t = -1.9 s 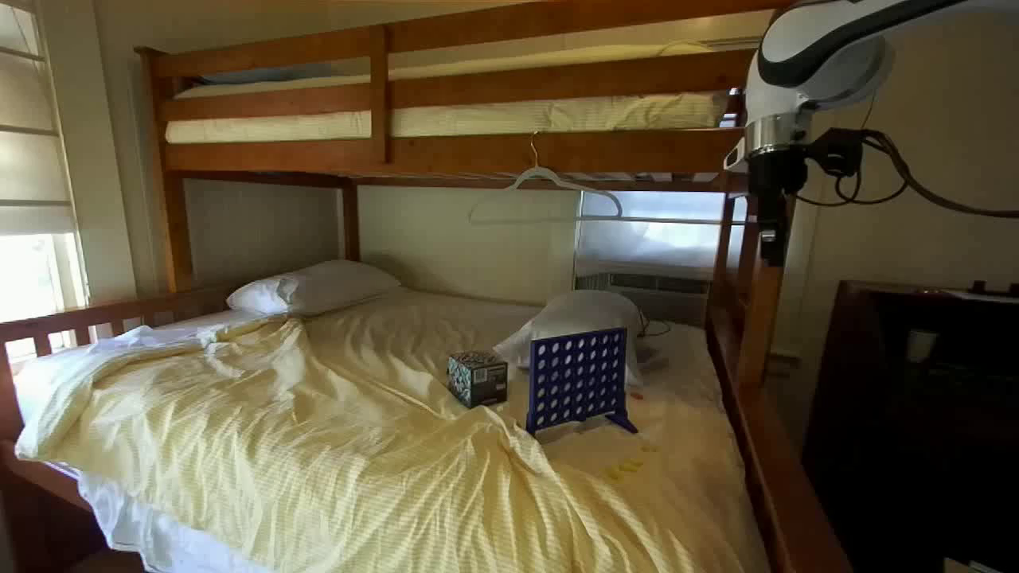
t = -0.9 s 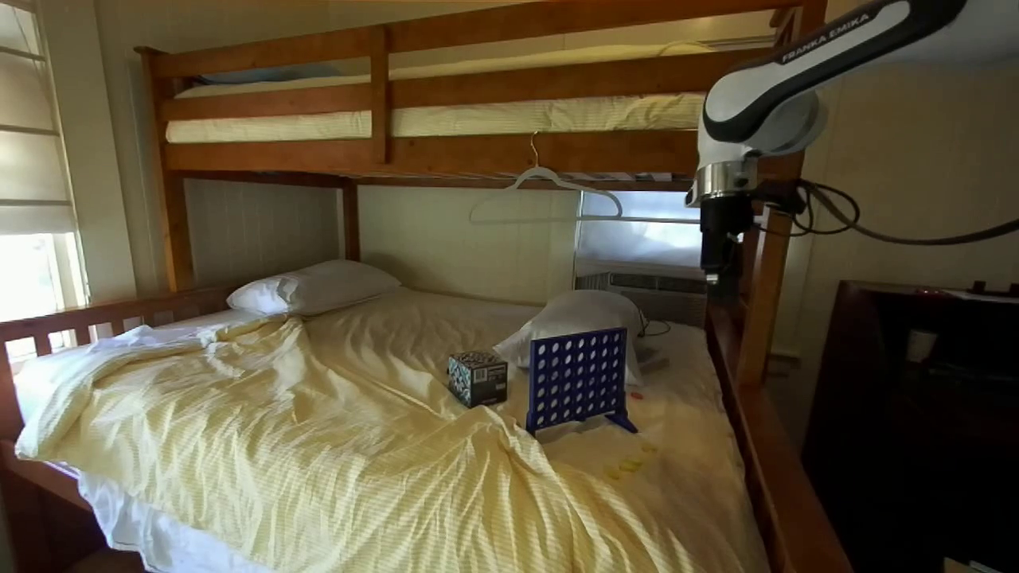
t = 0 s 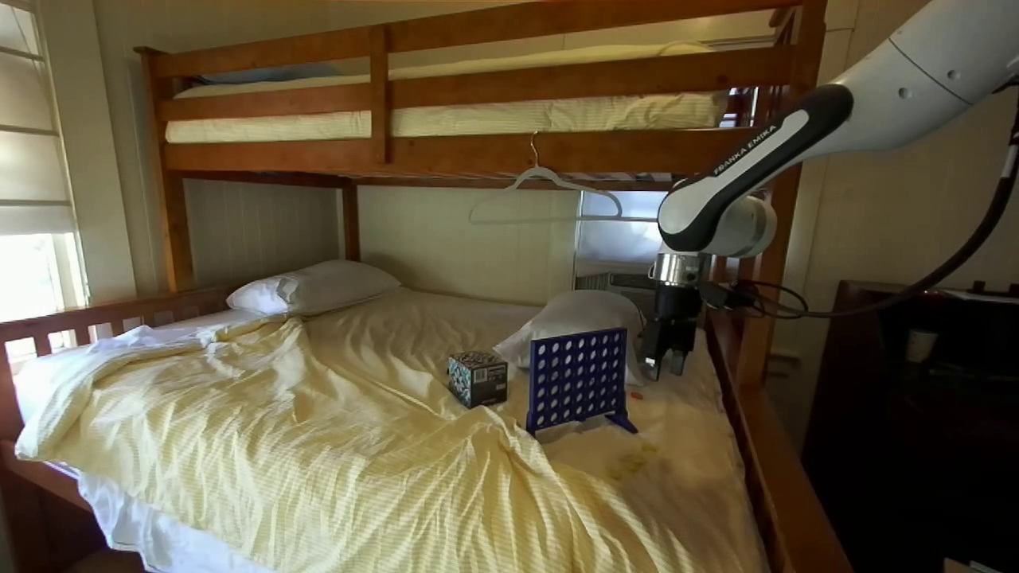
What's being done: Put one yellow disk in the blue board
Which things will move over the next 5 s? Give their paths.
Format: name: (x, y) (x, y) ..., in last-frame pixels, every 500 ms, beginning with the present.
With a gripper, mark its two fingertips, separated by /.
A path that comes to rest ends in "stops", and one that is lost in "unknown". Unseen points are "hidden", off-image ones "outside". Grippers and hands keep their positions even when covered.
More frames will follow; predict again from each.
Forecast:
gripper: (677, 374)/(654, 380) (668, 377)/(646, 384) (634, 401)/(612, 414) (614, 423)/(596, 440) (604, 441)/(590, 459) (605, 450)/(593, 468) (609, 456)/(599, 473) (610, 457)/(601, 475) (601, 462)/(595, 477) (609, 465)/(605, 479) (607, 471)/(605, 478)

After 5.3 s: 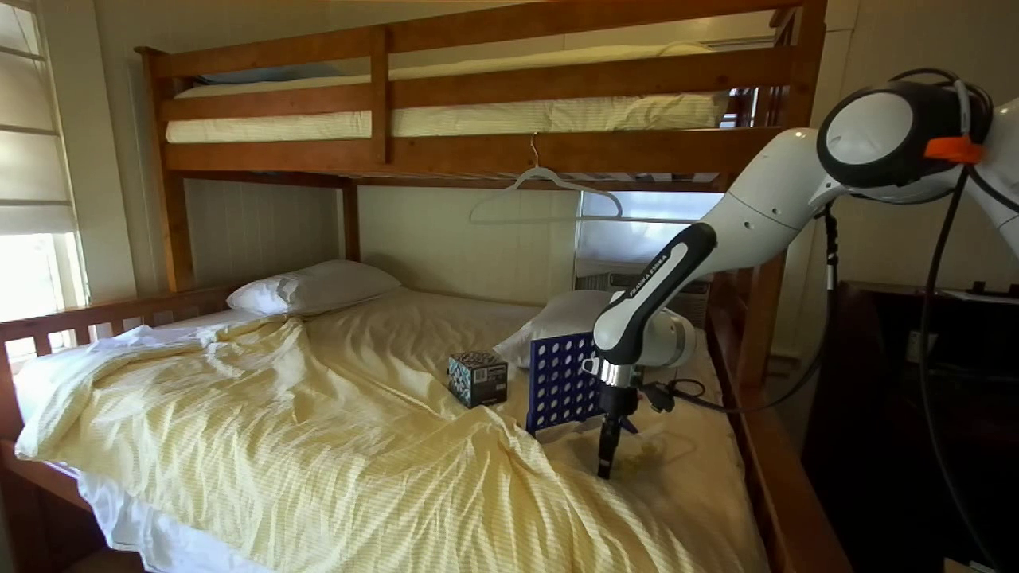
yellow disk: (613, 473) (616, 452) (619, 431) (627, 402) (638, 365) (641, 344) (638, 337) (636, 330) (632, 326) stops
gripper: (607, 470)/(605, 476) (609, 465)/(606, 470) (610, 432)/(604, 437) (628, 397)/(619, 402) (640, 350)/(629, 353) (643, 340)/(631, 343) (646, 334)/(634, 336) (643, 322)/(630, 323) (627, 317)/(615, 318) stops

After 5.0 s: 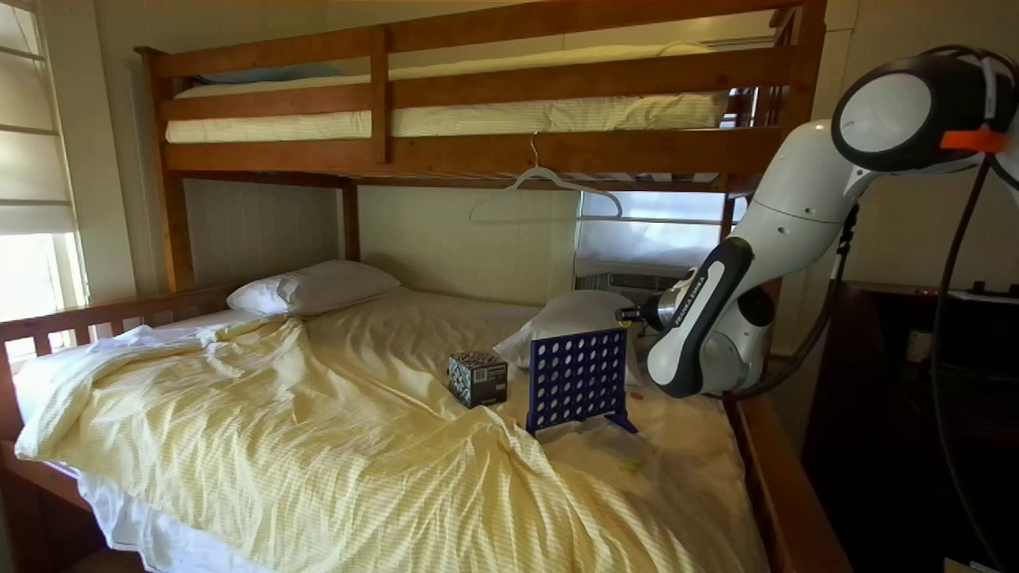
yellow disk: (624, 323) (623, 323) (622, 324) (621, 325) (619, 326) (619, 329) (619, 337) (616, 365) (613, 404) stops
gripper: (628, 315)/(616, 315) (626, 314)/(614, 315) (625, 316)/(613, 317) (624, 317)/(613, 318) (622, 317)/(611, 318) (622, 320)/(610, 321) (622, 324)/(610, 325) (631, 323)/(605, 325) (640, 312)/(608, 313) (658, 311)/(625, 311) (669, 315)/(636, 318)

